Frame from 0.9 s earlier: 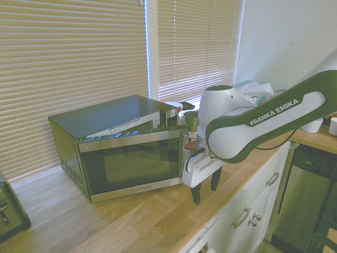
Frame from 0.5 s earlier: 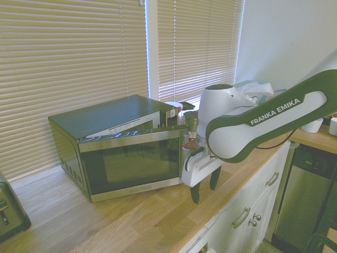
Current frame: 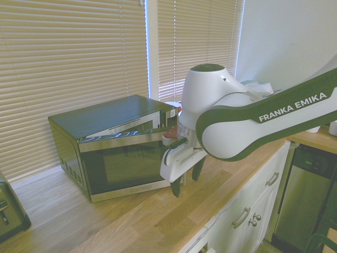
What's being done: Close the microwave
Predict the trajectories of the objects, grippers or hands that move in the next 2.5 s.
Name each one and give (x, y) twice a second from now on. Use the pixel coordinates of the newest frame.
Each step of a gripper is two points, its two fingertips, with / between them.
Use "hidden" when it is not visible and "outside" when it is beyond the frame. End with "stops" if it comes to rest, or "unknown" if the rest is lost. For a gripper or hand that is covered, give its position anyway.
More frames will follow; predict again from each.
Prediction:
microwave door: (134, 163) (134, 163) (131, 159) (128, 155) stops
robot gripper: (177, 197)/(195, 180) (157, 174)/(175, 162) (145, 157)/(166, 147) (136, 142)/(160, 135) (134, 140)/(159, 132) (149, 146)/(171, 139)

